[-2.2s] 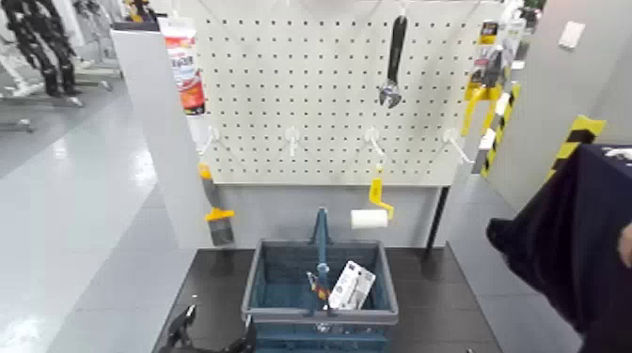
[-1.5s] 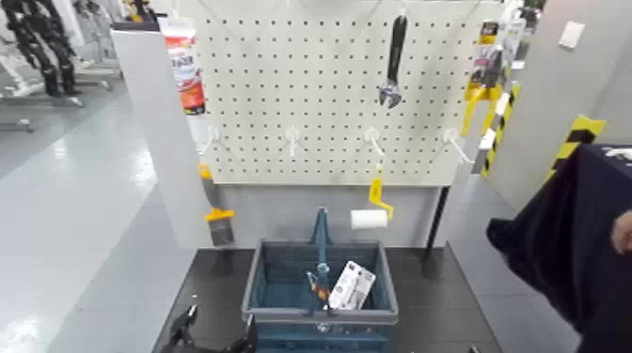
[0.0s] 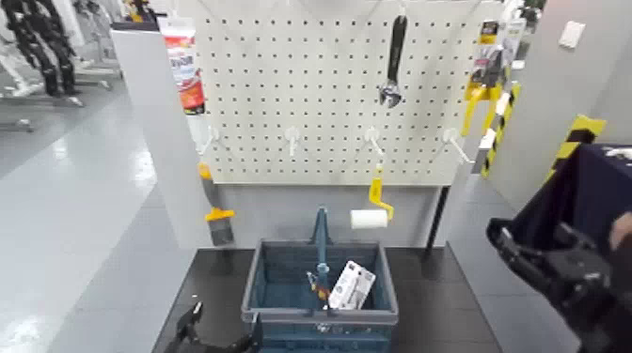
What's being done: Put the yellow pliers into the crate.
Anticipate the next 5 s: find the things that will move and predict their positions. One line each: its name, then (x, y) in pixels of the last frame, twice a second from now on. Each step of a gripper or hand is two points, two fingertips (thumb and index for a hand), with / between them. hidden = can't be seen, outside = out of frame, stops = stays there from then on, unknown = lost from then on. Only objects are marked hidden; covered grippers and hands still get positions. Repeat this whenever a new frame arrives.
yellow pliers in packaging: (488, 76) (488, 76) (488, 76) (488, 76) (488, 76) (488, 76) (488, 75) (491, 73) (492, 72) (491, 65) (485, 55)
human hand: (612, 237)/(618, 250) (618, 248)/(624, 261) (614, 244)/(622, 260) (613, 242)/(620, 260) (612, 241)/(619, 259) stops
robot's left gripper: (202, 311)/(257, 319) (206, 308)/(260, 317) (209, 305)/(262, 315) (211, 303)/(264, 312) (213, 301)/(267, 310) (216, 298)/(269, 309) stops
robot's right gripper: (501, 238)/(559, 230) (515, 186)/(572, 174) (519, 143)/(570, 129) (512, 115)/(552, 101) (500, 98)/(531, 85) (492, 87)/(515, 74) (484, 78)/(498, 69) (478, 68)/(482, 65) (479, 66)/(481, 65) (477, 57)/(479, 55) (475, 45)/(476, 43)

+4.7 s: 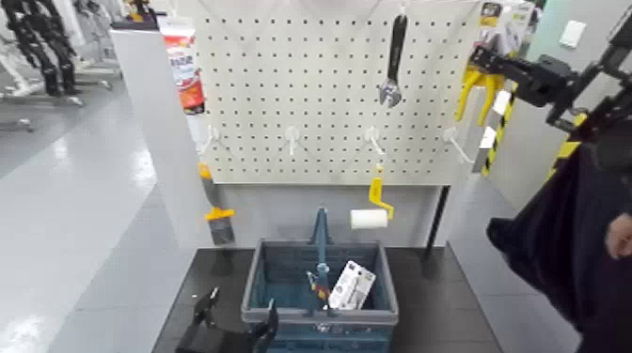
yellow pliers in packaging: (490, 60) (482, 52) (451, 68) (421, 98) (396, 140) (376, 180) (368, 214) (363, 239) (357, 263) (351, 287) (345, 302)
robot's right gripper: (476, 54)/(478, 52) (468, 44)/(470, 42) (438, 62)/(439, 60) (409, 91)/(410, 89) (380, 128)/(381, 126) (365, 173)/(366, 171) (357, 206)/(358, 205) (353, 230)/(355, 228) (353, 244)/(355, 241) (353, 253)/(364, 240) (365, 248)/(389, 229)

